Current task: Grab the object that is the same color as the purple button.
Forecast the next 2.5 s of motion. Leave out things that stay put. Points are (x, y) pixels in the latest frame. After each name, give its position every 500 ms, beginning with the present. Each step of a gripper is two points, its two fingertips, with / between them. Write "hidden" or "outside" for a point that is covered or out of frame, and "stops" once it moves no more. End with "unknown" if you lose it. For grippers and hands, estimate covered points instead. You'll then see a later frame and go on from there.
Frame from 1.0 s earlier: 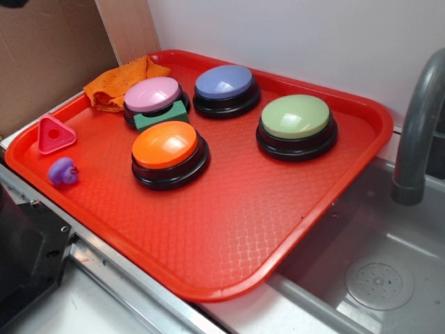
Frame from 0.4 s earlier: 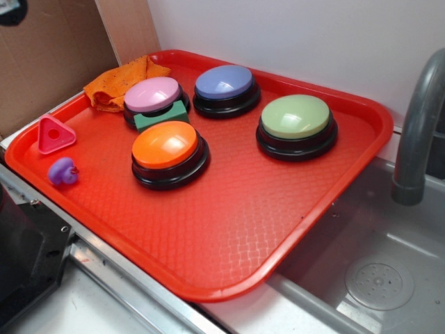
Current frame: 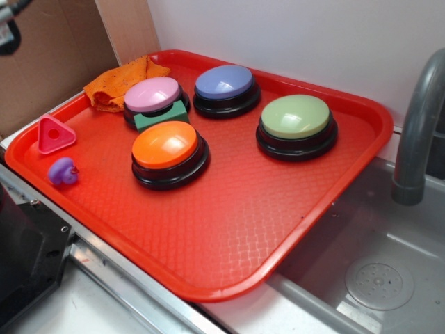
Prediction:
purple rubber duck: (63, 172) (63, 172) (63, 172) (62, 172) (56, 170) (56, 115)
robot's right gripper: outside/(14, 47) (18, 100)/(39, 120) (47, 147)/(69, 172) (58, 169)/(77, 187) (61, 166)/(75, 179) (68, 104)/(85, 112)

